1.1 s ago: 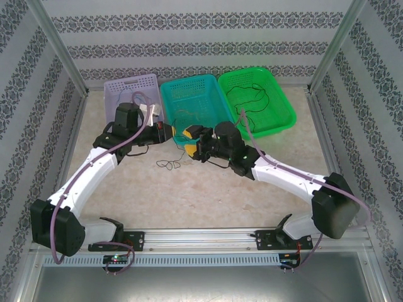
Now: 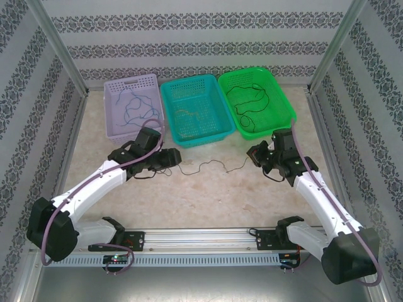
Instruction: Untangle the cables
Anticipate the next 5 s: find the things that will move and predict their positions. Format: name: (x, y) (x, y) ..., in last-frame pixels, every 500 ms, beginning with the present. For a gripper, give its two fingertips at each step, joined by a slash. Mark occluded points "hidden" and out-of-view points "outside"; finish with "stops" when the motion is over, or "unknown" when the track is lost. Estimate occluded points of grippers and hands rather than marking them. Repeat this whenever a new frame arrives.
thin black cable: (200, 167) (202, 171) (202, 171) (202, 171) (200, 161) (195, 143) (192, 137) (200, 136) (226, 94) (243, 105) (250, 115)
robot's left gripper: (168, 162)/(179, 159) (154, 177)/(163, 174) (162, 180)/(169, 173) (164, 176)/(166, 172) (152, 160)/(152, 160) (103, 150)/(103, 150) (86, 141)/(86, 141) (99, 134)/(99, 134) (185, 34)/(185, 34) (219, 74)/(219, 74) (240, 88)/(243, 81)
robot's right gripper: (247, 154)/(247, 154) (248, 161)/(248, 161) (247, 160)/(248, 161) (248, 160)/(248, 160) (265, 139)/(265, 139) (299, 125)/(299, 125) (311, 124)/(311, 124) (302, 112)/(303, 112) (287, 90)/(287, 91) (274, 95)/(274, 95) (263, 102)/(271, 108)

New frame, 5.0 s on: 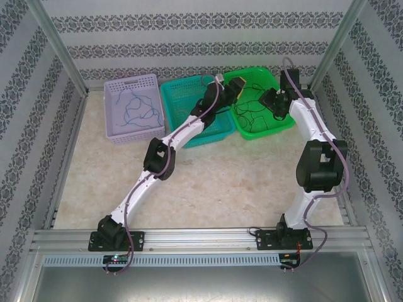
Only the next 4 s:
robot's left gripper: (240, 88)/(243, 81) (234, 86)/(244, 73) (192, 87)/(212, 77) (116, 153)/(140, 142) (93, 173)/(118, 166) (93, 171)/(117, 164) (108, 158)/(130, 152) (112, 147)/(134, 144) (115, 142)/(137, 140)
robot's right gripper: (263, 102)/(271, 108) (273, 96)/(284, 104) (276, 116)/(298, 126) (278, 153)/(301, 159) (271, 158)/(294, 162) (269, 140)/(291, 143) (259, 139)/(280, 138) stops

